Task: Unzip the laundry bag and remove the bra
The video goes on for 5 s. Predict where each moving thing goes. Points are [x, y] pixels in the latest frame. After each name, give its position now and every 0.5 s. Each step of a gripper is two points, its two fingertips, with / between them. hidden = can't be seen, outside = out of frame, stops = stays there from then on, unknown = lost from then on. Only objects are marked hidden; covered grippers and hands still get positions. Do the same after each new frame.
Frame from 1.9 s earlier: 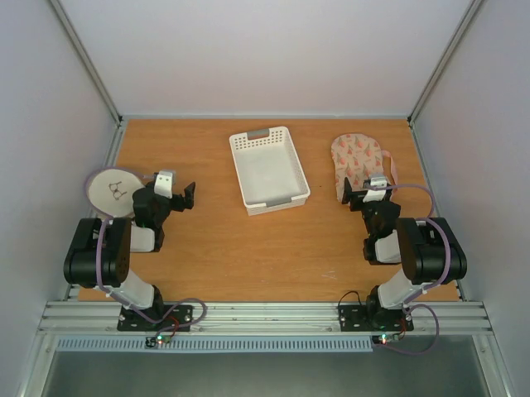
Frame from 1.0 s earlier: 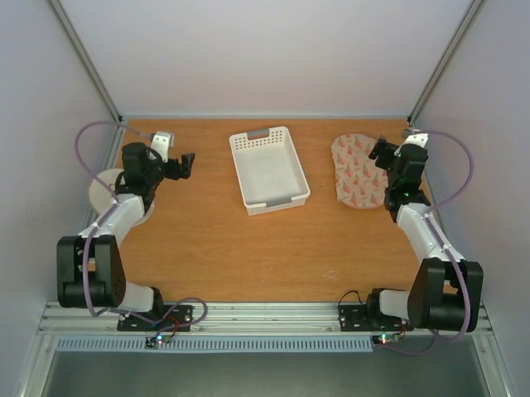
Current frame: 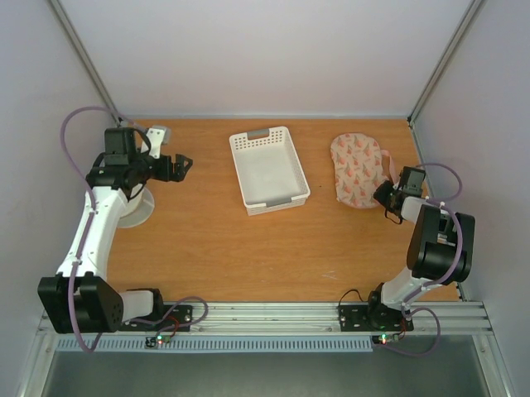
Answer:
pink floral mesh laundry bag: [358, 170] [365, 155] [322, 122] [259, 143] [215, 175] [197, 175] [194, 176] [184, 198] [174, 234] stops
robot's left gripper: [166, 157]/[193, 163] [172, 160]/[197, 166] [182, 152]/[204, 165] [176, 176]/[190, 213] [193, 181]/[199, 210] [199, 201]/[197, 228] [197, 202]/[198, 215] [195, 223]/[195, 223] [181, 221]/[181, 221] stops
robot's right gripper: [382, 185]/[387, 191] [387, 148]/[388, 148] [350, 116]/[350, 116] [291, 140]/[291, 140] [243, 167]/[243, 167] [229, 158]/[229, 158] [226, 160]/[226, 160] [223, 153]/[234, 152] [222, 193]/[236, 180] [185, 229]/[193, 217] [179, 216]/[185, 208]

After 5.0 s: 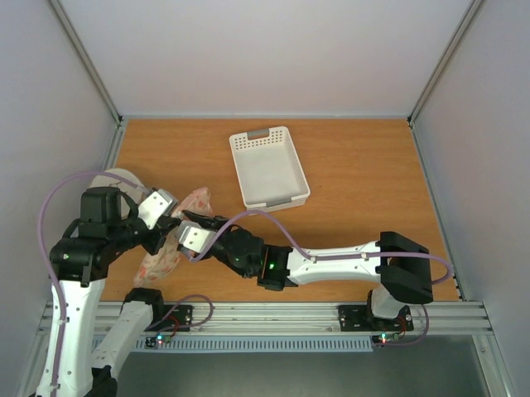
pink floral mesh laundry bag: [171, 237] [171, 237] [170, 237] [173, 240] [177, 243] [178, 243] [179, 241] [181, 233] [193, 233] [202, 233] [195, 238]
robot's left gripper: [181, 221]/[181, 221] [181, 221]/[182, 221] [181, 222]/[181, 223] [184, 232]/[184, 232] [189, 229]/[192, 246] [189, 225]/[198, 250] [196, 227]/[200, 234] [194, 236]/[194, 236] [201, 246]/[201, 246] [203, 237]/[206, 268] [198, 221]/[209, 241]
robot's right gripper: [179, 216]/[185, 207] [184, 207]/[186, 205] [182, 209]/[182, 209] [196, 204]/[196, 204] [209, 217]/[209, 217] [204, 222]/[204, 222] [193, 217]/[193, 217] [207, 215]/[207, 215] [236, 211]/[236, 211] [222, 219]/[222, 219] [202, 216]/[202, 216]

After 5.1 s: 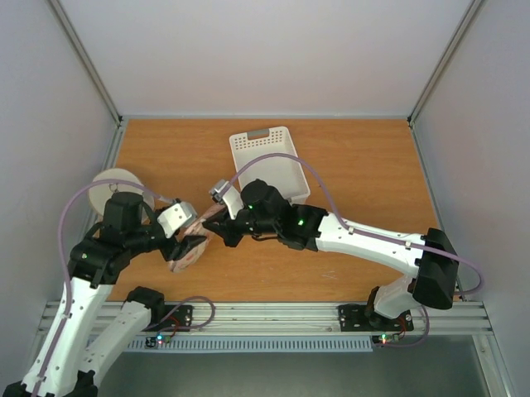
pink floral mesh laundry bag: [192, 240] [195, 239] [205, 240] [213, 246] [221, 255] [208, 261] [194, 260] [188, 257] [189, 260] [193, 263] [202, 264]
peach bra: hidden hidden hidden hidden hidden [204, 269] [190, 268] [187, 262] [180, 271] [187, 274] [205, 275]
robot's left gripper: [197, 220]/[207, 239] [199, 232]/[199, 232] [201, 244]/[201, 244] [201, 249]/[201, 249] [202, 244]/[206, 272] [200, 224]/[212, 249] [199, 224]/[208, 241] [203, 233]/[203, 233] [200, 246]/[200, 246] [200, 249]/[201, 255] [203, 233]/[211, 261]
robot's right gripper: [200, 219]/[200, 219] [200, 222]/[200, 222] [226, 225]/[226, 225] [243, 223]/[243, 223] [232, 227]/[232, 227] [209, 221]/[209, 221] [201, 222]/[201, 222] [201, 222]/[201, 222] [232, 214]/[232, 214] [240, 217]/[240, 217] [221, 219]/[221, 219]

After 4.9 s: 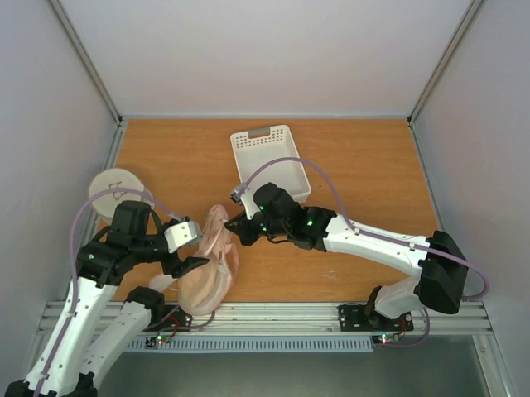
pink floral mesh laundry bag: [203, 264] [199, 265] [198, 266] [197, 266] [193, 263] [196, 266] [194, 268] [192, 267] [192, 267] [191, 269] [192, 272]
peach bra: [205, 275] [204, 276] [203, 276] [199, 276] [187, 273] [189, 276] stops
robot's left gripper: [202, 236]/[209, 262] [210, 220]/[221, 240] [220, 228]/[222, 231] [228, 238]/[228, 238] [231, 262]/[231, 262] [228, 266]/[228, 266] [227, 268]/[227, 268] [228, 266]/[228, 266] [228, 267]/[228, 267] [228, 269]/[228, 269] [226, 272]/[226, 272]
robot's right gripper: [223, 219]/[223, 219] [217, 218]/[217, 218] [217, 218]/[217, 218] [230, 220]/[230, 220] [256, 231]/[256, 231] [259, 235]/[259, 235] [257, 238]/[261, 235] [260, 232]/[266, 219] [236, 250]/[236, 236] [235, 255]/[235, 242] [234, 255]/[234, 254]

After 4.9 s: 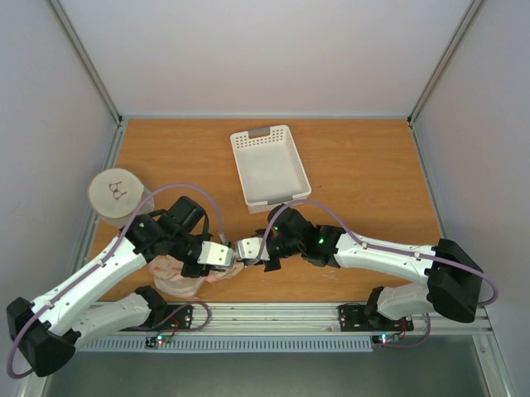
pink floral mesh laundry bag: [190, 270] [207, 283] [209, 279] [211, 271] [208, 256] [201, 247] stops
peach bra: [184, 277] [215, 287] [215, 285] [213, 281] [207, 273] [205, 266] stops
robot's left gripper: [226, 271]/[226, 271] [227, 260]/[222, 284] [209, 246]/[209, 274] [188, 241]/[189, 254] [177, 228]/[177, 228] [162, 221]/[162, 222] [150, 197]/[172, 216] [140, 191]/[171, 204] [157, 216]/[176, 221] [159, 253]/[176, 261] [168, 249]/[182, 256]
robot's right gripper: [234, 256]/[234, 252] [240, 253]/[240, 253] [252, 242]/[252, 242] [262, 235]/[262, 235] [249, 216]/[249, 216] [231, 204]/[231, 204] [219, 184]/[234, 174] [220, 205]/[237, 194] [232, 246]/[248, 238] [231, 255]/[245, 248] [227, 256]/[240, 249]

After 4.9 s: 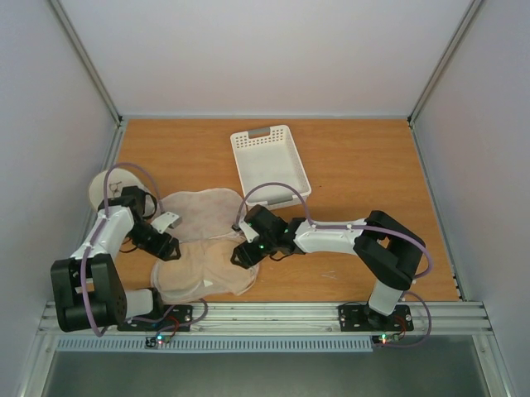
peach bra: [205, 265] [204, 266] [211, 262] [217, 260] [221, 258] [219, 245] [215, 224] [231, 179] [253, 151] [264, 164] [266, 168]
robot's left gripper: [166, 248]/[182, 256] [169, 248]/[184, 256] [166, 239]/[181, 249] [175, 246]/[187, 254] [185, 251]/[192, 256] [188, 248]/[188, 248] [181, 220]/[181, 220] [193, 158]/[193, 158] [240, 112]/[240, 112] [262, 138]/[262, 138] [263, 135]/[265, 139]
robot's right gripper: [228, 256]/[241, 249] [232, 253]/[233, 252] [240, 240]/[240, 240] [251, 239]/[251, 239] [252, 238]/[252, 238] [253, 235]/[253, 235] [247, 211]/[247, 211] [256, 174]/[256, 174] [269, 157]/[269, 157] [277, 176]/[277, 176] [276, 173]/[285, 176]

